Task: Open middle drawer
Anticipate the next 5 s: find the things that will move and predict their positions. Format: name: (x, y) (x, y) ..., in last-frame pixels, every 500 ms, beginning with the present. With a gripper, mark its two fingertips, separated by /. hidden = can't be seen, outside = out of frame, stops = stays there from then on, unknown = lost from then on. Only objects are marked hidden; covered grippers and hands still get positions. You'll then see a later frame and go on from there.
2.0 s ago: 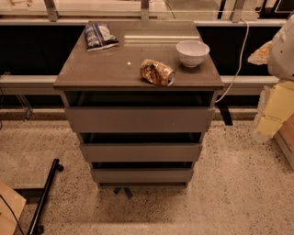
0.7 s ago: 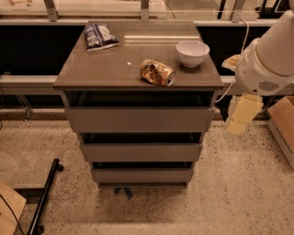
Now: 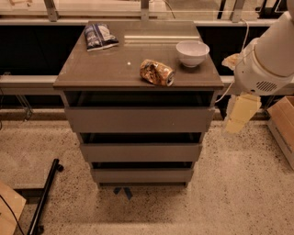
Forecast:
robot gripper: (223, 63)/(226, 134) (211, 84)/(213, 150) (205, 98)/(203, 158) (201, 104)/(197, 157) (198, 108)/(193, 158) (196, 112)/(188, 161) (191, 119)/(180, 164) (190, 128)/(176, 170) (190, 132)/(176, 169) (190, 134)/(177, 165) (190, 135)/(178, 162)

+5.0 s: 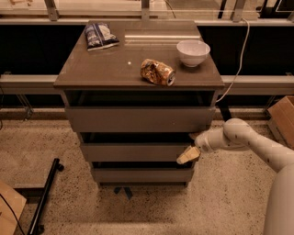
robot gripper: (190, 135)/(178, 162) (190, 134)/(177, 162) (190, 134)/(177, 162) (189, 135)/(177, 161) (189, 135)/(177, 160) (182, 139)/(176, 154) (177, 141)/(173, 153) (177, 141)/(170, 160) (185, 137)/(171, 164) (183, 137)/(169, 164) (180, 139)/(169, 162)

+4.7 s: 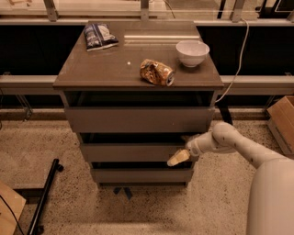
gray middle drawer: (141, 147) (140, 148) (140, 149) (140, 150) (140, 150) (140, 151) (140, 153) (140, 153) (140, 154) (140, 156) (140, 159)
robot gripper: (182, 137)/(169, 164) (179, 140)/(170, 161) (176, 143)/(171, 157) (174, 145)/(172, 155) (174, 145)/(172, 155) (175, 148)/(173, 157) (174, 151)/(172, 158) (173, 151)/(171, 158) (180, 150)/(170, 165) (186, 152)/(171, 174) (187, 160)/(173, 178)

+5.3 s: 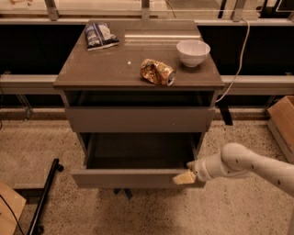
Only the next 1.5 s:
gray middle drawer: (140, 161) (140, 165) (140, 168) (140, 168)
robot gripper: (187, 164)/(175, 180) (183, 172)/(178, 181) (182, 178)/(180, 182) (182, 178)/(180, 182)

